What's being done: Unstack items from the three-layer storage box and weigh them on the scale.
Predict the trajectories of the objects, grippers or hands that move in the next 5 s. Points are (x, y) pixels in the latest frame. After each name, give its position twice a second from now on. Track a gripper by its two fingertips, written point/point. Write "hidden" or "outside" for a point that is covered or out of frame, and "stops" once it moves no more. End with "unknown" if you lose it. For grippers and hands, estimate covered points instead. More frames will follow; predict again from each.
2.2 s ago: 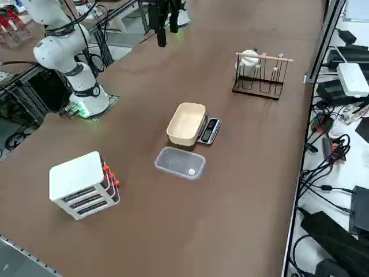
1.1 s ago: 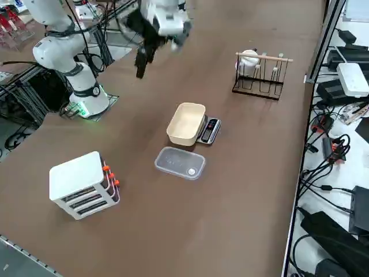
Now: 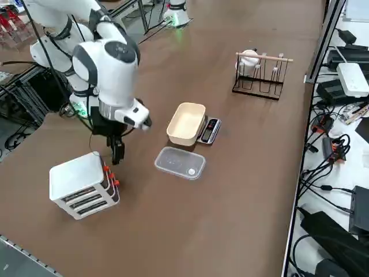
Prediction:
translucent top drawer with orange handle: (86, 175) (86, 175) (86, 175) (86, 175) (86, 175) (86, 175) (88, 174) (98, 170) (114, 163) (118, 161) (119, 161)
brown toy chicken wing: hidden hidden hidden hidden hidden hidden hidden (98, 173) (112, 167) (116, 165) (117, 165)
gripper: (115, 163)/(110, 145) (117, 170)/(113, 157) (116, 170)/(113, 159) (113, 172)/(110, 161) (109, 173)/(107, 163) (108, 172)/(106, 166) (109, 170)/(108, 168) (120, 165)/(119, 163) (138, 158)/(138, 156) (144, 158)/(142, 152) (139, 146)/(137, 127)

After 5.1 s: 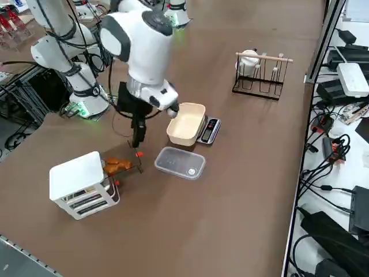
brown toy chicken wing: (117, 165) (117, 165) (117, 165) (117, 165) (116, 165) (128, 145) (147, 132) (168, 121) (186, 113) (190, 115) (191, 115)
gripper: (133, 147)/(133, 128) (119, 163)/(125, 146) (117, 169)/(125, 152) (116, 172)/(122, 157) (117, 170)/(122, 160) (129, 152)/(132, 144) (158, 125)/(162, 117) (183, 116)/(187, 109) (186, 116)/(192, 102) (164, 128)/(168, 116) (148, 139)/(148, 139)

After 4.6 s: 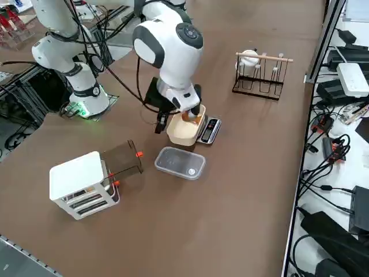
translucent top drawer with orange handle: (119, 161) (119, 161) (116, 162) (105, 167) (94, 171) (86, 175) stops
gripper: (157, 131)/(159, 123) (146, 143)/(146, 143) (137, 152)/(137, 152) (120, 160)/(120, 159) (106, 163)/(106, 163) (107, 163)/(107, 162) (127, 160)/(127, 149) (119, 176)/(118, 165) (113, 182)/(112, 171) (113, 179)/(112, 174) (113, 178)/(112, 175)

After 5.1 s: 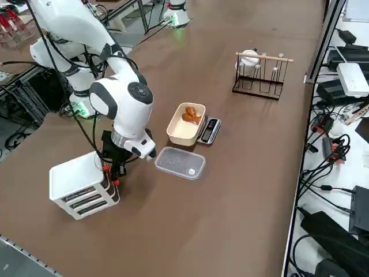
translucent middle drawer with orange handle: (92, 183) (107, 177) (117, 173) (123, 171) stops
pale beige toy food piece: hidden (116, 178) (119, 177) (125, 175) (125, 175) (125, 175) (125, 175) (125, 175) (124, 174) (124, 173) (141, 149)
gripper: (113, 177)/(113, 175) (129, 171)/(129, 168) (142, 166)/(141, 164) (145, 165)/(144, 161) (146, 163)/(144, 145) (126, 168)/(129, 150) (121, 176)/(124, 159) (119, 180)/(122, 164) (120, 181)/(123, 165) (120, 176)/(122, 167) (129, 155)/(131, 146)

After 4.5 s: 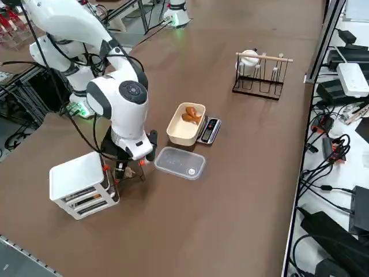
translucent middle drawer with orange handle: (123, 171) (123, 171) (123, 171) (123, 171) (123, 171) (123, 171) (120, 172) (112, 175) (98, 181) (95, 182) (93, 183)
pale beige toy food piece: (124, 173) (141, 149) (157, 136) (172, 134) (183, 132) stops
gripper: (120, 176)/(122, 167) (129, 155)/(131, 146) (163, 129)/(166, 120) (174, 124)/(180, 110) (163, 132)/(169, 116) (144, 147)/(144, 146) (147, 152)/(147, 151) (130, 163)/(130, 163) (116, 170)/(116, 170) (111, 171)/(111, 171) (114, 172)/(114, 166)

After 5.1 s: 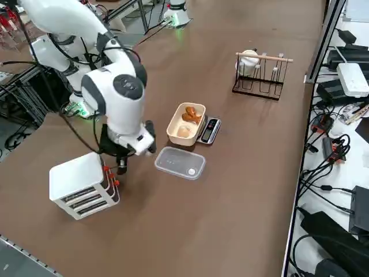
translucent bottom drawer with orange handle: (98, 191) (98, 191) (98, 191) (98, 191) (98, 191) (98, 191) (100, 190) (110, 186) (120, 183) (123, 181) (125, 181)
gripper: (120, 172)/(120, 162) (125, 180)/(125, 168) (122, 189)/(121, 177) (118, 190)/(118, 178) (118, 188)/(118, 179) (119, 186)/(118, 183) (119, 185)/(119, 183) (131, 181)/(130, 179) (142, 177)/(141, 175) (146, 175)/(146, 173) (154, 176)/(150, 163)

